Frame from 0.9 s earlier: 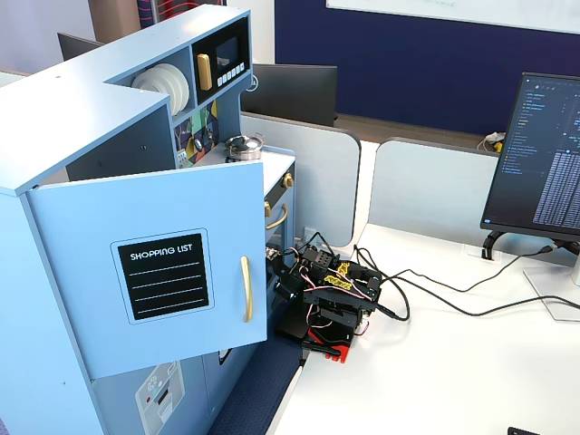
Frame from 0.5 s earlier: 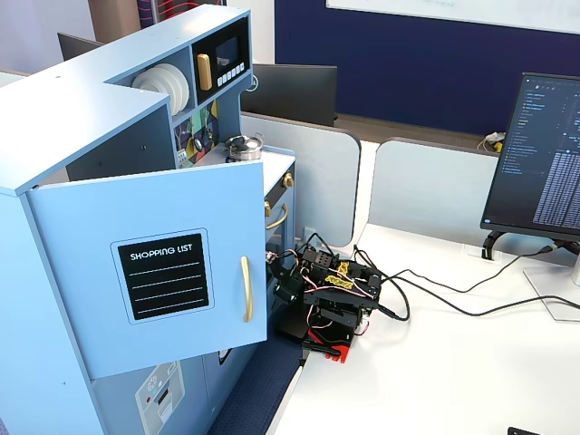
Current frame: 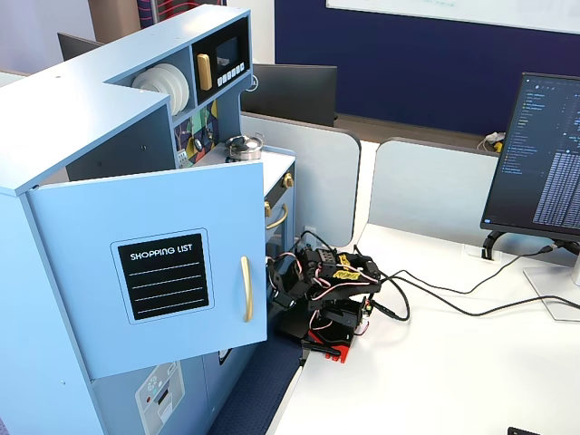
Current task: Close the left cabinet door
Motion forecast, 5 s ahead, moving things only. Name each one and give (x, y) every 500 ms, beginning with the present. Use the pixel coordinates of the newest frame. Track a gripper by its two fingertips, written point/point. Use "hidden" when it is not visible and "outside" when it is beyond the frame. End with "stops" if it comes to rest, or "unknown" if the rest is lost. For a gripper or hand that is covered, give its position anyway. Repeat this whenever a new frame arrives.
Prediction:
light blue cabinet door with shopping list: (159, 266) (159, 266) (159, 266) (159, 266) (159, 266) (149, 251) (131, 239) (117, 233) stops
black robot gripper: (256, 306)/(262, 313) (255, 296)/(265, 306) (273, 292)/(287, 302) (277, 313)/(292, 320) (268, 319)/(282, 327) (232, 298)/(244, 308) (199, 265)/(206, 275) (178, 250)/(180, 260) (198, 266)/(202, 275) (235, 274)/(233, 281) (261, 296)/(263, 302)

